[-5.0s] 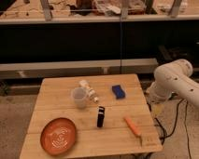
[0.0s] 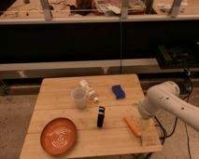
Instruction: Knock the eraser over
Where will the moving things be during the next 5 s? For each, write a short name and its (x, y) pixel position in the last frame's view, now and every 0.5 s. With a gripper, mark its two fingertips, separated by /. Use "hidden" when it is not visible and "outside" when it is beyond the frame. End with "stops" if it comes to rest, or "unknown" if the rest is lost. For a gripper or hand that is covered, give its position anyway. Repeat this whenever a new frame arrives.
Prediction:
robot gripper: (142, 129)/(133, 106) (140, 128)/(132, 107) (137, 127)/(130, 108) (135, 126)/(128, 109) (132, 125)/(127, 110) (130, 124)/(125, 110) (127, 123)/(123, 111) (125, 122)/(121, 112) (122, 121)/(120, 113) (120, 120)/(118, 114) (117, 119)/(116, 115)

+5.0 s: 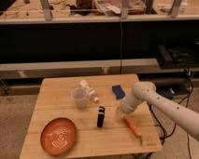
robot gripper: (117, 119)/(116, 115) (116, 119)/(115, 114) (114, 118)/(113, 114) (113, 117)/(112, 113) (111, 116)/(110, 112) (110, 115)/(109, 112) (108, 115)/(107, 111) (107, 114)/(105, 110) (105, 113)/(104, 109) (104, 112)/(102, 109) (102, 111)/(101, 108)

